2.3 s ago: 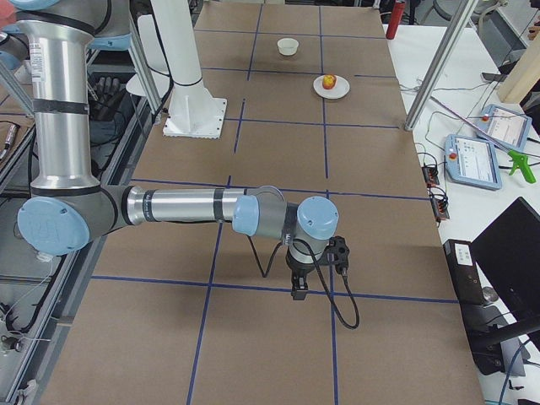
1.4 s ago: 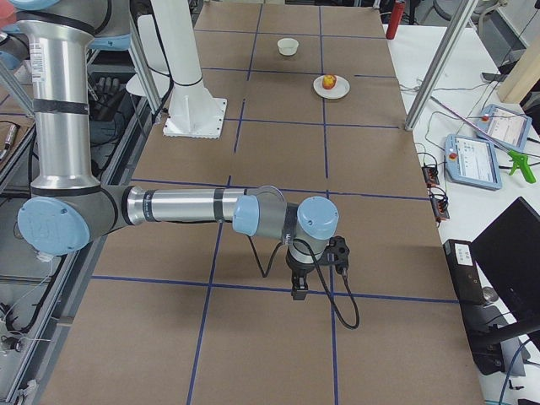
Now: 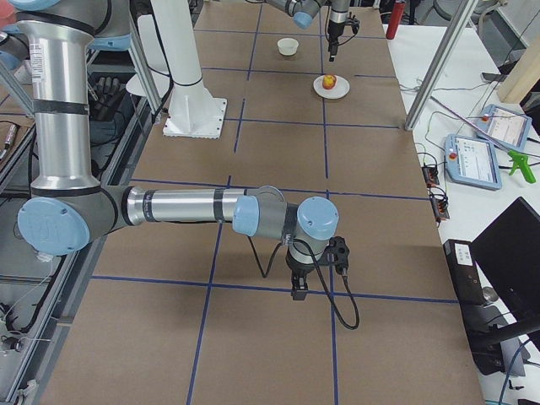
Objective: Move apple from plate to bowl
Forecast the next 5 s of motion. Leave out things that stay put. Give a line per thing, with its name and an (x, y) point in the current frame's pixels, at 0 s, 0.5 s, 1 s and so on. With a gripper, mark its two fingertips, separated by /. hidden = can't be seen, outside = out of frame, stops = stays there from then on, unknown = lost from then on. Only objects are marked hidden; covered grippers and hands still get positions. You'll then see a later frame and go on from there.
red-yellow apple: (329, 82) (329, 82) (329, 82) (329, 82) (329, 82) (329, 81) (333, 68) (321, 53) (304, 37) (295, 31) (293, 34)
right gripper: (332, 62)/(332, 55) (332, 72)/(332, 65) (333, 82)/(332, 75) (333, 84)/(332, 78) (332, 86)/(332, 79) (331, 87)/(331, 80) (335, 74)/(334, 67) (322, 59)/(321, 52) (303, 43)/(303, 37) (293, 37)/(293, 31) (291, 40)/(291, 34)

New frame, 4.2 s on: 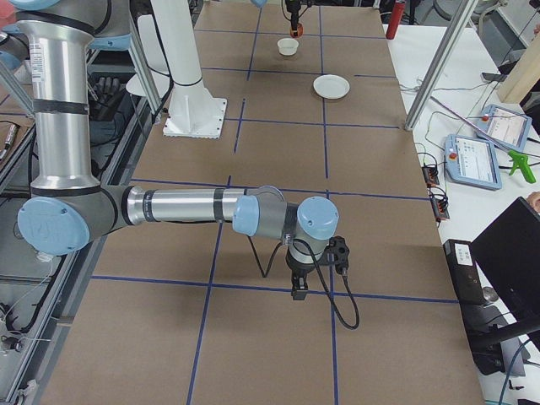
red-yellow apple: (296, 30) (294, 33) (292, 36) (289, 39) (291, 43) stops
right gripper: (294, 35)/(294, 30) (292, 38)/(292, 32) (290, 41)/(290, 35) (288, 44)/(288, 38) (287, 45)/(288, 39) (287, 42)/(287, 36) outside outside outside outside outside

